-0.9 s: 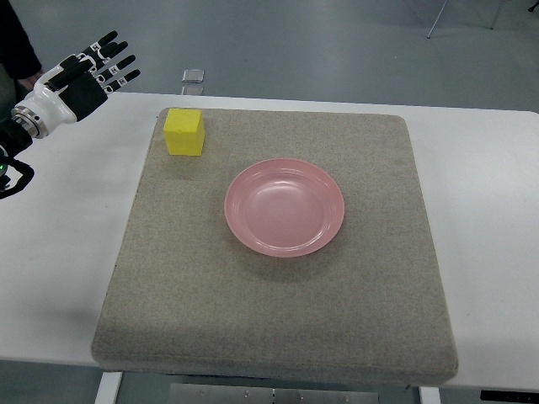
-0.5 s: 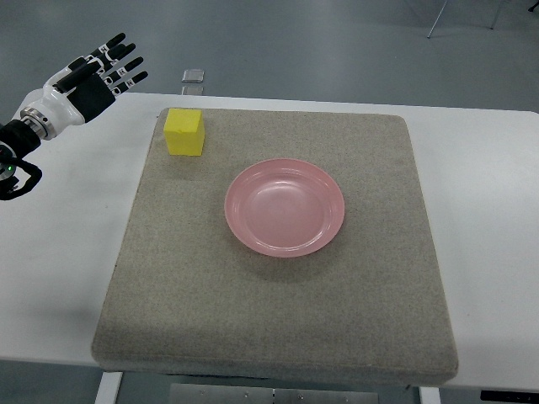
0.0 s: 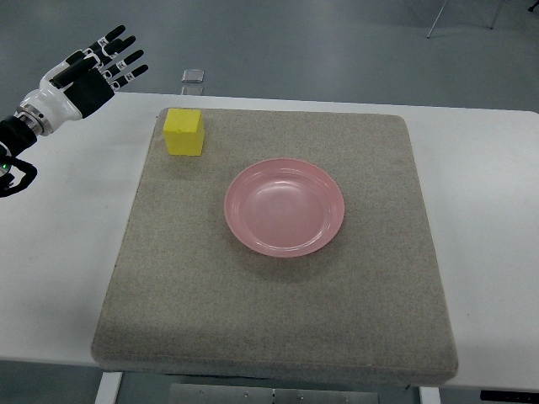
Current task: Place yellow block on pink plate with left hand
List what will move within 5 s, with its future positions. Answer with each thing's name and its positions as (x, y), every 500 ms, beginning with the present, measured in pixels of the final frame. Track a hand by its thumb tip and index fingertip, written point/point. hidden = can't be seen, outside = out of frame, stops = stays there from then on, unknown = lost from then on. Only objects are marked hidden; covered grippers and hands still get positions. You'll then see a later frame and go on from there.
yellow block: (184, 132) (184, 132) (184, 132) (184, 132) (184, 132) (184, 132) (184, 133) (185, 124) (204, 121) (254, 157) (282, 182)
black and white robot hand: (121, 43)/(124, 27) (146, 74)/(150, 35) (163, 104)/(174, 49) (171, 129)/(195, 74) (182, 144)/(208, 92) (184, 151)/(209, 103) (184, 151)/(207, 114) (187, 139)/(205, 111) (204, 137)/(227, 107) (249, 174)/(280, 146) (276, 198)/(310, 173)

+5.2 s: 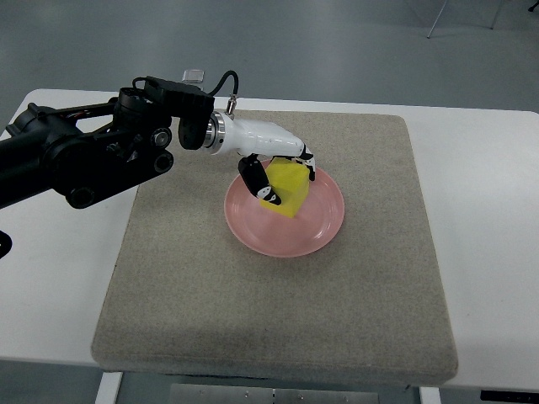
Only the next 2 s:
black and white robot hand: (280, 202)/(312, 178) (273, 206)/(320, 173) (274, 187)/(320, 129) (228, 102)/(240, 43) (180, 62)/(176, 28)

